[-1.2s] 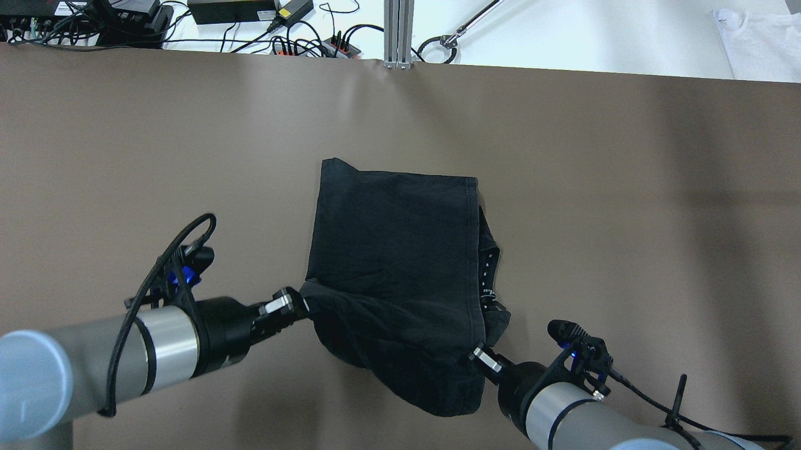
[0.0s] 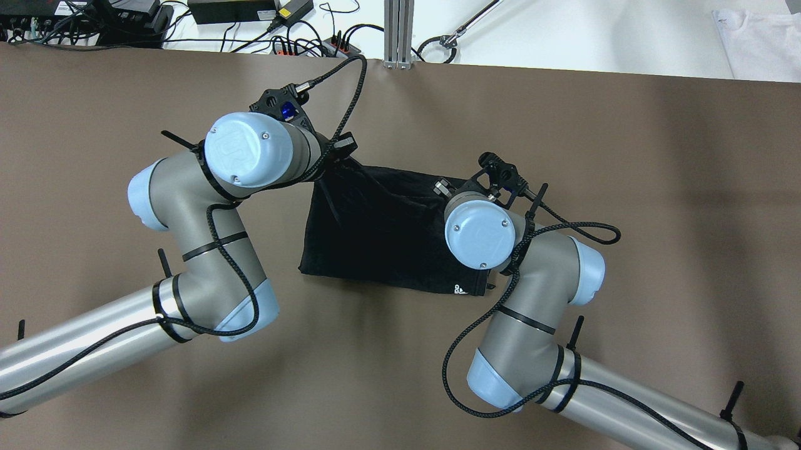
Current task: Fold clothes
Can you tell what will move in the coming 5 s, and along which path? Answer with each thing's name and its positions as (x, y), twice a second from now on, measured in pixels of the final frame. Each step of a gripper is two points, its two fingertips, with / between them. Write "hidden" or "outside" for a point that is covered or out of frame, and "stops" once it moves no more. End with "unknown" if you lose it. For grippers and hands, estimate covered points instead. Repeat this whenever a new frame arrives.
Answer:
black garment: (399, 229) (397, 222) (396, 220) (397, 218) (400, 216) (405, 214) (410, 213) stops
robot's left gripper: (336, 159)/(337, 158) (337, 147)/(343, 145) (324, 146)/(365, 130) (320, 150)/(362, 133) (318, 151)/(360, 134) (318, 151)/(360, 134) (296, 140)/(339, 126) (152, 121)/(198, 124) outside/(16, 105) outside outside
robot's right gripper: (459, 197)/(461, 198) (455, 186)/(459, 189) (418, 172)/(452, 197) (413, 181)/(441, 205) (444, 173)/(447, 176) (478, 140)/(487, 148) (453, 133)/(489, 148) (541, 156)/(583, 150) (728, 162)/(778, 140) outside outside

